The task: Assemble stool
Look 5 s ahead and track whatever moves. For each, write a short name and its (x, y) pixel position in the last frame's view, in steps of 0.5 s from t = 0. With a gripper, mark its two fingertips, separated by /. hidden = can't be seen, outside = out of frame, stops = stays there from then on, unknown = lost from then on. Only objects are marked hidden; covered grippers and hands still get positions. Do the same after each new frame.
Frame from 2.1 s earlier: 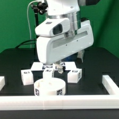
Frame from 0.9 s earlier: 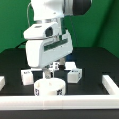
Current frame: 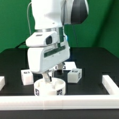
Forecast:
round white stool seat: (50, 88) (50, 88) (50, 88) (50, 88) (49, 87) (62, 90) (64, 90) (80, 90) (91, 90) (94, 90) (94, 90)
gripper: (49, 81)/(58, 75) (51, 84)/(60, 77) (52, 85)/(61, 78) (56, 82)/(57, 81) (56, 82)/(57, 81) (64, 83)/(64, 83) (66, 84)/(66, 83) (82, 84)/(82, 83) (95, 85)/(95, 84) (95, 85)/(95, 84) (93, 74)/(96, 68)

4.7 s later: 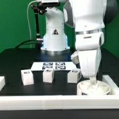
gripper: (94, 83)/(96, 78) (83, 71)/(88, 66) (64, 69)/(72, 65) (62, 70)/(76, 67) (62, 70)/(80, 67) (62, 70)/(81, 68) (63, 70)/(81, 68) (63, 69)/(81, 68) (63, 66)/(80, 65) (63, 70)/(80, 71) (64, 68)/(80, 69)

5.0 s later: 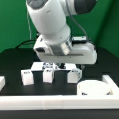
white stool leg: (75, 75) (75, 75) (75, 75) (75, 75) (75, 75) (75, 75) (75, 64) (75, 60) (76, 59) (78, 59) (81, 62)
gripper: (64, 68)/(80, 69) (62, 70)/(79, 70) (65, 74)/(82, 74) (65, 78)/(82, 78) (67, 79)/(81, 79) (70, 79)/(78, 79) (70, 73)/(79, 73) (70, 64)/(80, 62) (71, 64)/(80, 63) (72, 55)/(83, 53) (75, 57)/(86, 55)

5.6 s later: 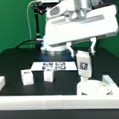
round white stool seat: (94, 90) (94, 90) (94, 90) (94, 90) (94, 90) (94, 90) (93, 90) (91, 90) (84, 91) stops
white stool leg: (84, 66) (90, 67) (96, 68) (93, 70) (92, 74) (93, 74) (93, 76) (92, 78) (88, 80) (87, 80) (87, 81)
gripper: (78, 57)/(90, 55) (79, 58)/(91, 56) (89, 59)/(101, 56) (86, 62)/(98, 59) (85, 66)/(97, 63) (86, 65)/(98, 63) (87, 67)/(99, 65) (86, 70)/(98, 68) (81, 71)/(94, 69) (75, 72)/(98, 69) (71, 65)/(96, 61)

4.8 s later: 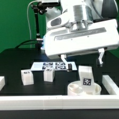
gripper: (72, 70)/(96, 66) (70, 63)/(95, 59) (69, 65)/(94, 61) (70, 70)/(93, 66) (72, 68)/(95, 64) (72, 69)/(95, 64) (78, 70)/(92, 64) (80, 72)/(87, 65) (88, 74)/(87, 68) (90, 76)/(89, 70) (89, 75)/(89, 71)

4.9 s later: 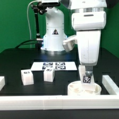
round white stool seat: (84, 91) (84, 91) (84, 91) (87, 91) (91, 91) (94, 91) stops
white stool leg: (87, 80) (87, 80) (88, 80) (91, 80) (96, 80) (100, 80) (102, 80) stops
gripper: (89, 75)/(89, 71) (87, 75)/(91, 71) (85, 75)/(93, 71) (84, 74)/(95, 72) (87, 74)/(99, 73) (94, 73)/(107, 73) (96, 72)/(106, 74) (99, 72)/(106, 75) (97, 70)/(111, 75) (96, 68)/(115, 70) (93, 69)/(117, 68)

